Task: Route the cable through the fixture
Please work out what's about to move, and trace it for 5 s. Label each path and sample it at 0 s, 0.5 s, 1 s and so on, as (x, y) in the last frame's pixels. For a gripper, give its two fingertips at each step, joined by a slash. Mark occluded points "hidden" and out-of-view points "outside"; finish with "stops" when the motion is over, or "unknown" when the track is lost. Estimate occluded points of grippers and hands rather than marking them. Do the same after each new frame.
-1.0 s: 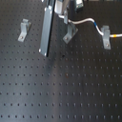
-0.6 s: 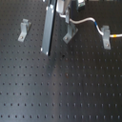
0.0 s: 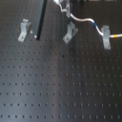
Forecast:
white cable with colored tape: (86, 20) (86, 21) (86, 23) (86, 24) (86, 24) (86, 24) (85, 25) (85, 25) (85, 26) (84, 26) (84, 27)
robot gripper: (68, 18)/(70, 16) (69, 18)/(71, 17) (68, 18)/(70, 17) (70, 19)/(72, 19) (71, 21)/(74, 21) (73, 22)/(75, 22) (70, 22)/(72, 22) (69, 23)/(72, 23) (68, 22)/(71, 22) (67, 21)/(69, 21) (66, 21)/(68, 22)

